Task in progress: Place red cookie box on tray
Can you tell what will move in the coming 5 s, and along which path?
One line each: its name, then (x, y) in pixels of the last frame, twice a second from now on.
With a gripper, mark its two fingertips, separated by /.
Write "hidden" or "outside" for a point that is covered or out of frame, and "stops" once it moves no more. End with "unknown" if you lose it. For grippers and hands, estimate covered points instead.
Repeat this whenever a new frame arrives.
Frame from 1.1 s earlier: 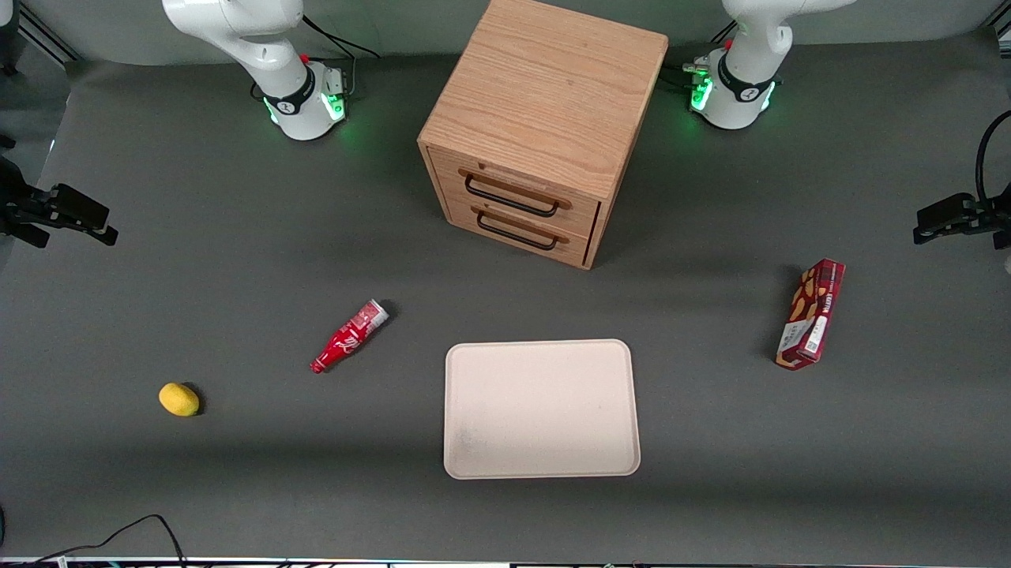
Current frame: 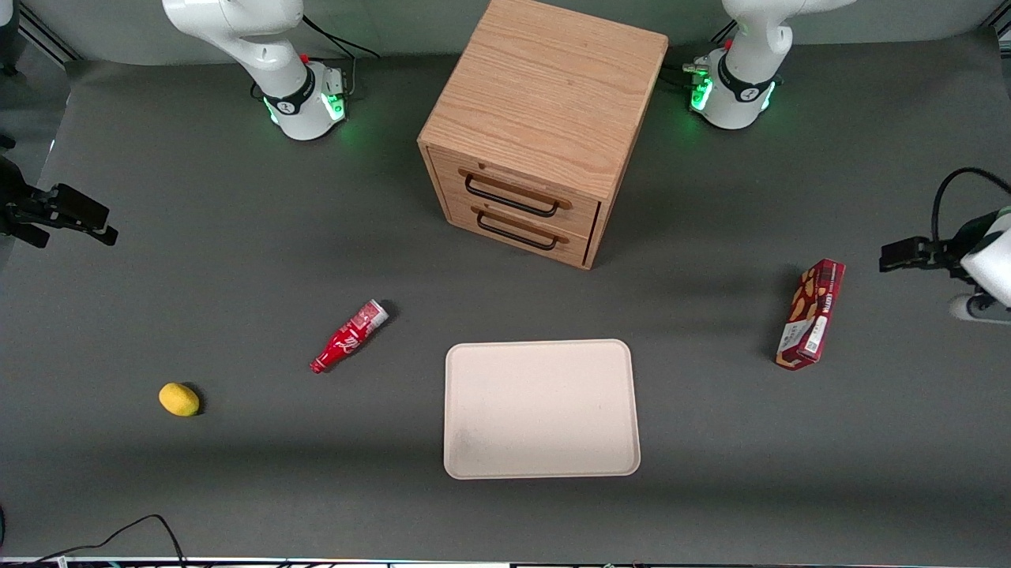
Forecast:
red cookie box: (810, 314) (810, 314) (810, 314) (810, 314) (810, 314) (810, 314) (810, 314) (842, 301) (882, 285) (774, 298) (653, 346)
gripper: (882, 267)/(947, 272) (859, 297)/(916, 305) (813, 310)/(861, 320) (794, 316)/(839, 331) (789, 318)/(833, 334) (798, 324)/(819, 331) (806, 326)/(812, 329) (837, 321)/(843, 323) (895, 298)/(903, 301) (778, 316)/(786, 318) (641, 367)/(649, 368)

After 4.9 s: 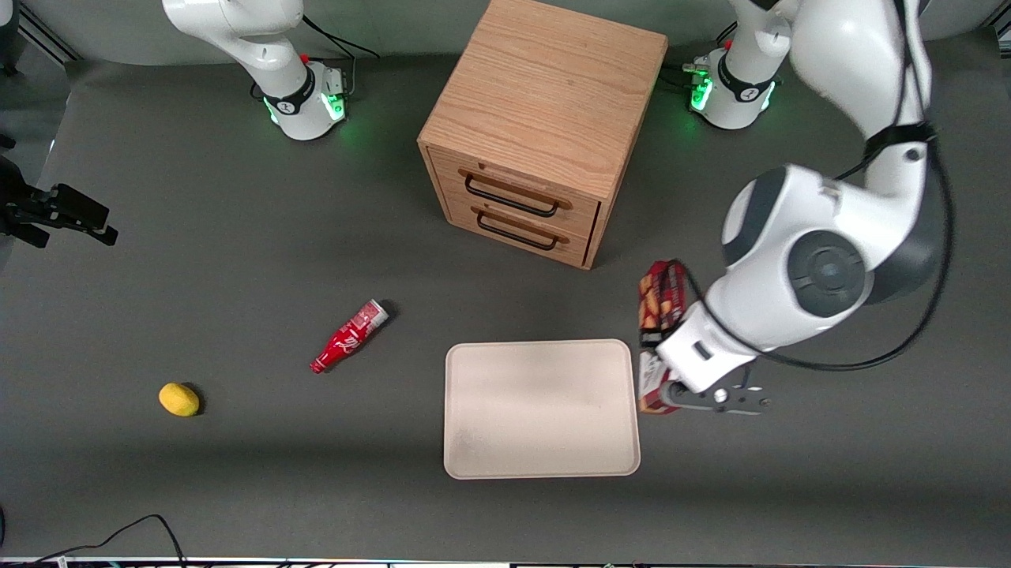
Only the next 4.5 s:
red cookie box: (663, 336) (616, 382) (614, 404) stops
gripper: (661, 355)/(669, 356) (615, 400)/(622, 400) (615, 419)/(621, 420) (613, 423)/(620, 423) (597, 422)/(638, 424) (599, 416)/(645, 418) (647, 380)/(701, 382) (744, 302)/(806, 305) (866, 234)/(932, 232) (884, 221)/(953, 218)

